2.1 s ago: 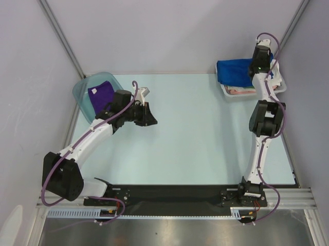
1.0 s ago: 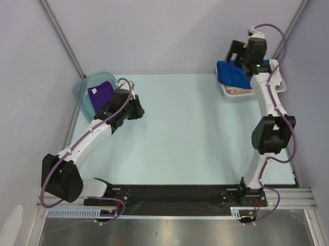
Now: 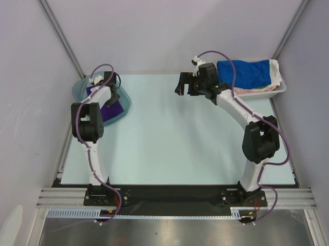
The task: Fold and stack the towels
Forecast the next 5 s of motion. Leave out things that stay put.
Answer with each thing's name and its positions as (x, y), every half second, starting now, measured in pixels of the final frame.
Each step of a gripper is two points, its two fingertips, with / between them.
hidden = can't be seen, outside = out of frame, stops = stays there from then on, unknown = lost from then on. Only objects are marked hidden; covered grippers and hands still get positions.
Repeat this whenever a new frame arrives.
purple towel: (105, 101) (106, 97) (107, 93) (129, 101) (165, 119) (173, 124) (173, 124) (173, 124) (173, 124) (174, 125) (183, 124)
robot's left gripper: (109, 105)/(113, 101) (110, 98)/(110, 98) (108, 90)/(108, 90) (114, 73)/(114, 73) (157, 90)/(160, 89) (150, 116)/(155, 114) (137, 120)/(142, 118) (137, 124)/(141, 122) (138, 126)/(143, 124) (149, 126)/(154, 124) (164, 123)/(169, 121)
robot's right gripper: (176, 91)/(190, 91) (176, 91)/(190, 90) (175, 90)/(189, 89) (171, 91)/(185, 90) (191, 87)/(208, 90) (183, 126)/(196, 126) (162, 140)/(169, 138) (161, 141)/(166, 139) (165, 140)/(165, 140) (182, 120)/(182, 120) (213, 111)/(213, 111)

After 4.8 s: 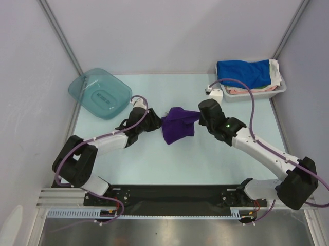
purple towel: (179, 125) (188, 123) (187, 123) (187, 123) (186, 123) (187, 120) (186, 100) (184, 82) (182, 63) (176, 75) (182, 112)
robot's left gripper: (158, 123)/(163, 121) (168, 126)/(173, 124) (168, 120)/(171, 119) (168, 118)/(172, 116) (170, 115)/(172, 113) (170, 100)/(170, 100) (152, 42)/(152, 42) (143, 6)/(143, 6) (148, 24)/(148, 24) (125, 44)/(125, 44) (135, 44)/(135, 44)
robot's right gripper: (203, 115)/(203, 115) (217, 109)/(217, 109) (216, 109)/(216, 109) (215, 109)/(215, 109) (215, 109)/(215, 109) (214, 98)/(214, 98) (219, 55)/(219, 55) (219, 9)/(219, 9) (221, 28)/(221, 28) (240, 44)/(240, 44) (231, 46)/(231, 46)

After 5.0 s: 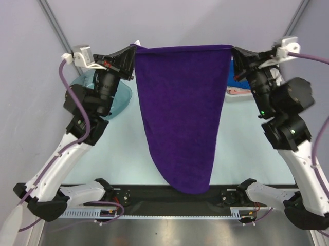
purple towel: (182, 111) (177, 116) (175, 111) (174, 110) (174, 116) (173, 124) (173, 126) (173, 129) (173, 131) (173, 132) (173, 134)
robot's left gripper: (134, 45)/(134, 45) (154, 68)/(154, 68) (151, 55)/(151, 55) (150, 60)/(150, 60) (149, 77)/(149, 77) (146, 96)/(146, 96) (148, 117)/(148, 117) (150, 123)/(150, 123) (148, 129)/(148, 129) (147, 136)/(147, 136) (147, 138)/(147, 138)
robot's right gripper: (233, 46)/(233, 46) (207, 67)/(207, 67) (205, 58)/(205, 58) (203, 60)/(203, 60) (203, 76)/(203, 76) (200, 98)/(200, 98) (200, 116)/(200, 116) (200, 126)/(200, 126) (201, 129)/(201, 129) (200, 135)/(200, 135) (201, 138)/(201, 138)

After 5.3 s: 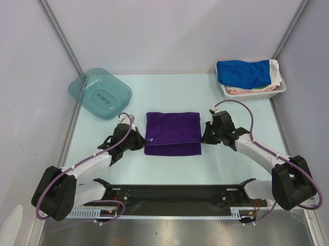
robot's left gripper: (146, 142)/(146, 142) (146, 146)/(146, 146) (146, 147)/(146, 147) (146, 150)/(146, 150) (144, 152)/(147, 151) (137, 115)/(143, 113) (142, 115)/(147, 112) (148, 115)/(150, 114) (149, 111)/(149, 111) (147, 121)/(149, 120) (145, 122)/(148, 121)
robot's right gripper: (202, 140)/(202, 140) (201, 146)/(201, 146) (201, 148)/(201, 148) (201, 151)/(201, 151) (200, 153)/(204, 153) (202, 111)/(208, 113) (196, 116)/(202, 119) (196, 116)/(196, 117) (195, 115)/(195, 115) (197, 134)/(197, 134) (200, 133)/(204, 133)

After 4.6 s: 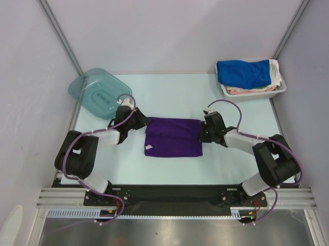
purple towel: (174, 137) (174, 137) (174, 137) (174, 137) (174, 137) (175, 136) (175, 137) (174, 137) (174, 136) (175, 134) (175, 120)
robot's left gripper: (147, 121)/(150, 120) (145, 121)/(148, 120) (147, 124)/(150, 122) (149, 124)/(151, 124) (150, 116)/(150, 116) (148, 114)/(150, 113) (151, 124)/(155, 123) (154, 125)/(156, 125) (156, 117)/(156, 117) (153, 112)/(153, 112) (142, 101)/(142, 101)
robot's right gripper: (198, 139)/(199, 139) (203, 126)/(206, 127) (198, 127)/(201, 128) (197, 127)/(198, 128) (199, 119)/(199, 119) (205, 115)/(205, 115) (204, 116)/(204, 116) (203, 117)/(203, 117) (203, 117)/(203, 117) (205, 115)/(205, 115) (209, 97)/(209, 97)

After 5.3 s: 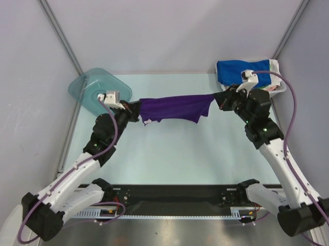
purple towel: (176, 109) (178, 134) (176, 130) (175, 128) stops
robot's left gripper: (140, 101)/(140, 101) (137, 109)/(137, 109) (150, 107)/(150, 107) (147, 95)/(152, 93) (148, 115)/(153, 114) (140, 140)/(147, 138) (143, 140)/(147, 139) (144, 141)/(147, 140) (145, 141)/(146, 141) (146, 141)/(146, 141) (149, 117)/(149, 117)
robot's right gripper: (214, 94)/(214, 94) (220, 103)/(220, 103) (203, 105)/(203, 105) (200, 86)/(208, 89) (199, 119)/(202, 120) (200, 141)/(203, 141) (198, 146)/(201, 146) (197, 148)/(200, 149) (197, 149)/(199, 149) (198, 146)/(198, 146) (203, 116)/(203, 116)

